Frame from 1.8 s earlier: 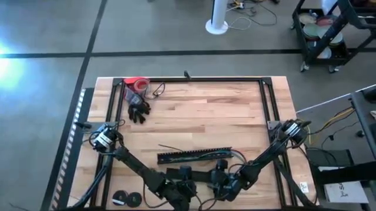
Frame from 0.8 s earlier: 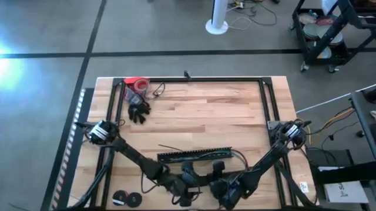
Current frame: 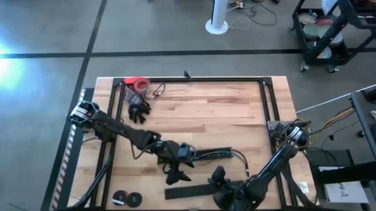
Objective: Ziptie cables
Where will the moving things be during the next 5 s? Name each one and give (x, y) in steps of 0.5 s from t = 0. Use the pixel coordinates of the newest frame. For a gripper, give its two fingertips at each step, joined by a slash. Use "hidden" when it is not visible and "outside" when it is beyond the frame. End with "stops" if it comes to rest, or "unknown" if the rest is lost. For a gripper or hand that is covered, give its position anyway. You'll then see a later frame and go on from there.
flat black duct cover: (203, 189) (203, 189) (204, 190) (204, 192) (205, 192) (208, 189) (211, 182) (215, 176) (215, 177) (218, 177) (222, 171)
left gripper: (194, 167)/(192, 181) (188, 173)/(183, 188) (185, 185)/(186, 200) (184, 184)/(185, 200) (184, 182)/(185, 199) (185, 180)/(186, 196) (182, 177)/(184, 192) (179, 174)/(183, 189) (176, 169)/(179, 185) (173, 165)/(176, 180) (174, 160)/(176, 175)
right gripper: (213, 180)/(214, 194) (214, 185)/(209, 202) (203, 182)/(205, 197) (199, 182)/(202, 197) (196, 182)/(199, 198) (196, 181)/(197, 196) (196, 176)/(195, 192) (196, 172)/(193, 188) (197, 172)/(195, 184) (199, 173)/(198, 183) (202, 168)/(202, 178)

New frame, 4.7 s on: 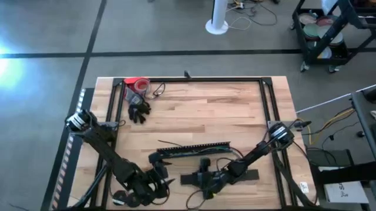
flat black duct cover: (220, 177) (224, 167) (228, 156) (231, 148) (232, 147) (237, 145) (238, 146) (236, 147) (235, 148) stops
left gripper: (172, 164)/(175, 179) (175, 157)/(177, 172) (178, 151)/(178, 166) (180, 147)/(179, 161) (182, 147)/(181, 160) (187, 146)/(186, 159) (185, 147)/(184, 158) (181, 147)/(181, 158) (178, 148)/(178, 157) stops
right gripper: (200, 173)/(200, 184) (204, 164)/(204, 174) (207, 154)/(208, 164) (210, 146)/(211, 156) (211, 145)/(212, 155) (215, 143)/(217, 153) (218, 143)/(219, 153) (216, 144)/(217, 154) (215, 146)/(216, 156) stops

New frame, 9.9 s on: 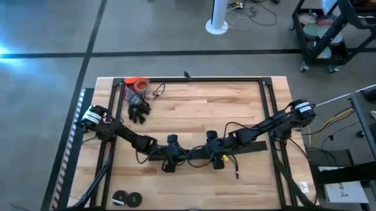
flat black duct cover: (229, 150) (229, 151) (228, 151) (224, 152) (216, 152) (219, 152) stops
slotted black cable duct: (186, 154) (186, 154) (187, 154) (190, 154) (190, 154) (190, 154) (190, 154) (192, 154) stops
left gripper: (173, 150)/(173, 159) (173, 150)/(173, 159) (175, 150)/(174, 159) (177, 150)/(177, 159) (179, 148)/(178, 161) (163, 148)/(162, 162) (163, 149)/(163, 162) (165, 151)/(166, 161) stops
right gripper: (209, 147)/(210, 157) (209, 147)/(210, 157) (207, 147)/(208, 157) (204, 148)/(205, 158) (196, 148)/(197, 158) (199, 148)/(199, 158) (199, 148)/(199, 158) stops

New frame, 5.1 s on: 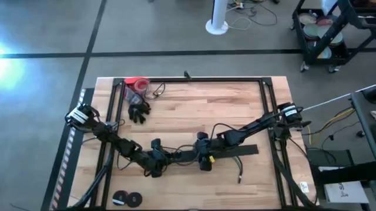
flat black duct cover: (220, 153) (220, 152) (220, 152) (219, 149) (219, 147) (219, 147) (218, 147) (218, 146) (220, 145) stops

